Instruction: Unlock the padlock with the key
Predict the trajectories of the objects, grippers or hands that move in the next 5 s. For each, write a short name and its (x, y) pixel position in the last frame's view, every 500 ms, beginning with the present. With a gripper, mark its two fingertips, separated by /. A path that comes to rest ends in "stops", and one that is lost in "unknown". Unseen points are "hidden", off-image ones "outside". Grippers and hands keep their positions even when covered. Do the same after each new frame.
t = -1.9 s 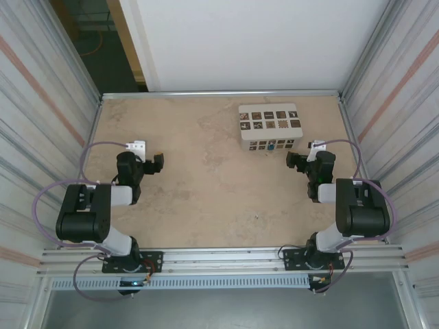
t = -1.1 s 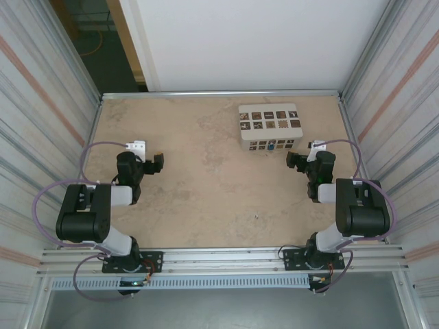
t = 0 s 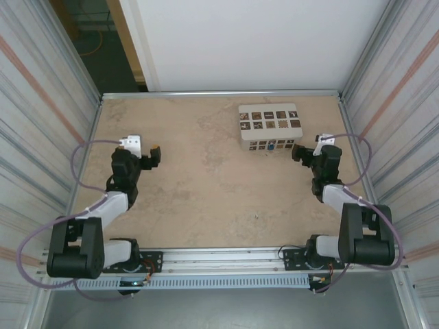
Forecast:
white box with picture tiles: (270, 127) (270, 127) (270, 127) (270, 127) (266, 126) (263, 125) (251, 130) (230, 140) (227, 144) (223, 147) (222, 148)
small blue padlock: (271, 146) (271, 146) (271, 146) (270, 146) (267, 146) (263, 145) (252, 149) (232, 160) (225, 164) (219, 168) (217, 169)
robot's left gripper: (130, 146)/(155, 146) (154, 136)/(175, 132) (203, 134)/(221, 132) (231, 136)/(246, 133) (239, 137)/(253, 133) (235, 135)/(250, 132) (224, 139)/(240, 136) (203, 150)/(221, 146) (190, 151)/(207, 146) (190, 149)/(206, 143) (180, 154)/(196, 149)
robot's right gripper: (299, 145)/(322, 148) (304, 137)/(322, 148) (296, 130)/(311, 141) (290, 124)/(304, 134) (284, 122)/(297, 132) (278, 124)/(292, 132) (266, 129)/(281, 136) (244, 143)/(260, 146) (230, 157)/(247, 159) (235, 162)/(254, 164) (247, 182)/(267, 183)

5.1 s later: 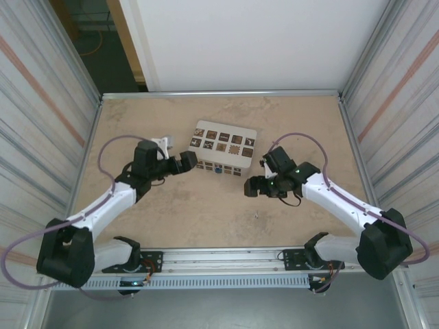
small silver key: (257, 217) (257, 217) hidden hidden hidden hidden hidden (235, 158) (234, 158) (233, 156) (231, 153)
robot's left gripper: (181, 162)/(197, 158) (185, 183)/(202, 179) (184, 185)/(202, 179) (185, 185)/(202, 180) (185, 185)/(202, 180) (185, 180)/(201, 175) (198, 157)/(208, 155) (224, 146)/(229, 148) (232, 153)/(236, 154) (233, 153)/(234, 153) (230, 148)/(230, 148)
robot's right gripper: (248, 191)/(267, 191) (251, 215)/(264, 214) (253, 216)/(261, 216) (255, 217)/(259, 216) (256, 215)/(257, 215) (253, 206)/(253, 206) (247, 176)/(248, 176) (240, 161)/(240, 161) (236, 160)/(236, 160) (235, 157)/(236, 157) (243, 149)/(246, 148)

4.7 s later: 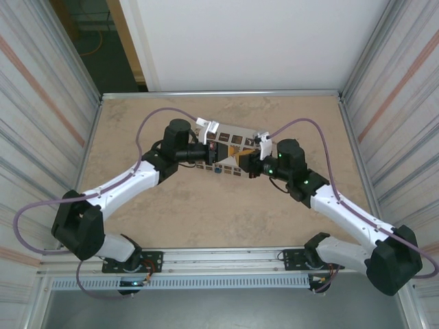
small silver key: (233, 155) (230, 152) (228, 150) (228, 149) (228, 149) (231, 149) (237, 145) (234, 148) (230, 151) stops
robot's left gripper: (233, 151)/(233, 151) (229, 147)/(229, 147) (229, 147)/(229, 147) (228, 147)/(229, 147) (228, 146)/(228, 146) (216, 142)/(223, 148) (190, 157)/(204, 162) (185, 177)/(199, 177) (197, 168)/(208, 166) (200, 156)/(210, 153) (200, 155)/(210, 154)
robot's right gripper: (237, 155)/(238, 154) (239, 149)/(242, 146) (229, 152)/(232, 150) (228, 151)/(230, 149) (229, 151)/(229, 151) (236, 152)/(236, 152) (240, 149)/(240, 149) (234, 153)/(234, 153) stops

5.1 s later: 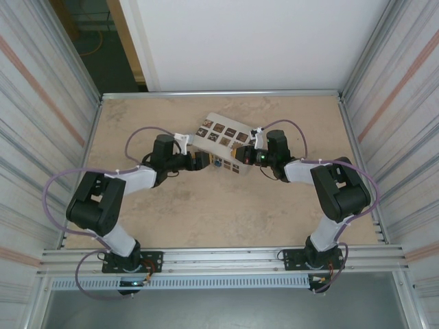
small silver key: (230, 151) (230, 151) (230, 151) (230, 151) (230, 150) (230, 150) (230, 150) (231, 149) (235, 153) (237, 183) (236, 180)
robot's left gripper: (201, 158)/(212, 159) (211, 166)/(221, 171) (213, 166)/(222, 170) (214, 163)/(223, 166) (216, 162)/(223, 165) (217, 162)/(224, 165) (218, 161)/(224, 163) (219, 160)/(223, 161) (221, 166)/(225, 166) (225, 167)/(228, 166) (226, 167)/(229, 166)
robot's right gripper: (232, 153)/(233, 153) (232, 153)/(233, 153) (232, 153)/(233, 153) (232, 152)/(233, 152) (232, 152)/(233, 152) (232, 152)/(232, 152) (232, 152)/(232, 152) (231, 152)/(231, 152) (240, 154)/(240, 154) (238, 185)/(238, 185) (238, 186)/(238, 185)

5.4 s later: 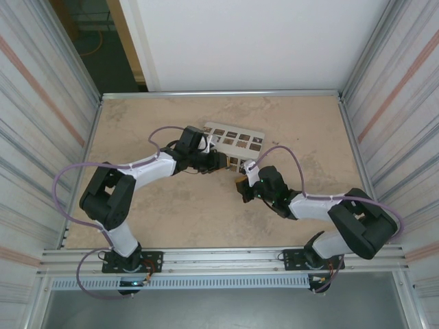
small silver key: (235, 178) (236, 173) (235, 172) (234, 171) (233, 171) (233, 171) (233, 171) (231, 171) (230, 170) (230, 172) (233, 175)
robot's right gripper: (236, 181)/(236, 181) (237, 176)/(237, 175) (235, 174)/(235, 173) (234, 173)/(234, 173) (234, 174)/(234, 173) (234, 173)/(234, 173) (234, 174)/(235, 174) (234, 174)/(235, 174) (232, 170)/(232, 170) (231, 171)/(232, 171) (234, 179)/(234, 179)

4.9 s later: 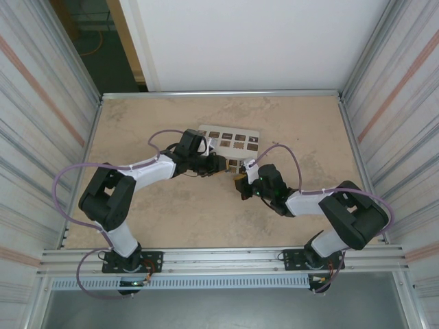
robot's right gripper: (234, 179)/(235, 179) (234, 178)/(234, 178) (233, 175)/(233, 175) (233, 175)/(233, 175) (234, 174)/(234, 174) (234, 174)/(234, 174) (233, 175)/(233, 175) (232, 174)/(232, 174) (229, 170)/(229, 170) (229, 172)/(229, 171) (235, 178)/(235, 178)

